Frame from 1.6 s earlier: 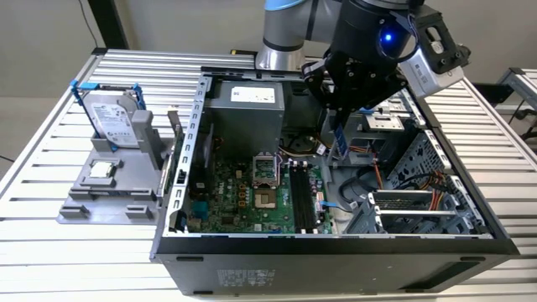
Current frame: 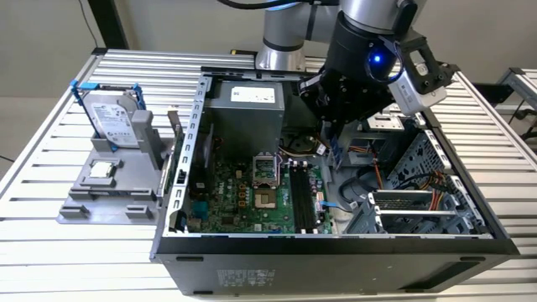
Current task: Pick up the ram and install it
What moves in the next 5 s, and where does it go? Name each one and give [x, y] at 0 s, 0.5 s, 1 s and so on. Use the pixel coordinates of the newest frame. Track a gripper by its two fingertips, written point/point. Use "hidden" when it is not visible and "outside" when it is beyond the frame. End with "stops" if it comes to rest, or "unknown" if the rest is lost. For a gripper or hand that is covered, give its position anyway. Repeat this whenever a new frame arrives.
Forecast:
blue RAM stick: [334, 147] [333, 150] [331, 154] [330, 157] [328, 160] [327, 163] [326, 166] [325, 169] [323, 172] [322, 175] [321, 180]
gripper: [332, 135]/[332, 135] [330, 138]/[330, 138] [329, 141]/[329, 141] [328, 145]/[328, 145] [325, 150]/[325, 150] [324, 153]/[324, 153] [323, 157]/[323, 157] [322, 160]/[322, 160] [321, 164]/[321, 164] [320, 167]/[320, 167] [319, 171]/[319, 171]

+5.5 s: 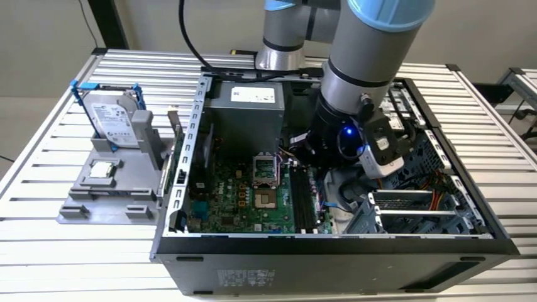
blue RAM stick: [320, 184] [319, 187] [319, 190] [318, 191] [318, 192] [317, 194] [317, 196] stops
gripper: [319, 176]/[319, 176] [318, 180]/[318, 180] [318, 183]/[318, 183] [317, 183]/[317, 183] [317, 185]/[317, 185] [316, 188]/[316, 188] [316, 189]/[316, 189] [315, 191]/[315, 191] stops

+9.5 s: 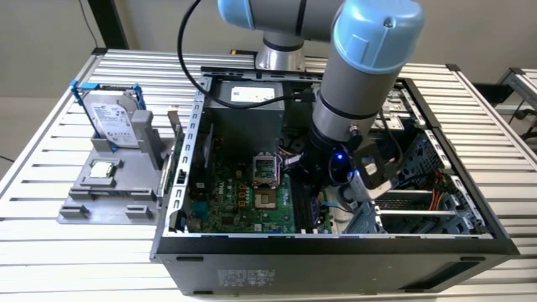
gripper: [313, 193]/[313, 193] [312, 194]/[312, 194] [312, 194]/[312, 194] [312, 194]/[312, 194] [312, 196]/[312, 196] [312, 196]/[312, 196] [312, 196]/[312, 196] [312, 196]/[312, 196] [336, 193]/[290, 192] [338, 190]/[291, 188] [341, 183]/[292, 182]

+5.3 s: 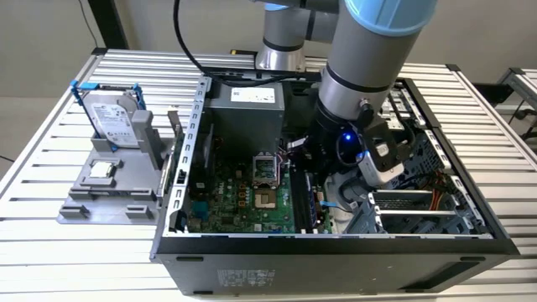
gripper: [343, 179]/[293, 177] [344, 176]/[294, 174] [318, 179]/[318, 179] stops

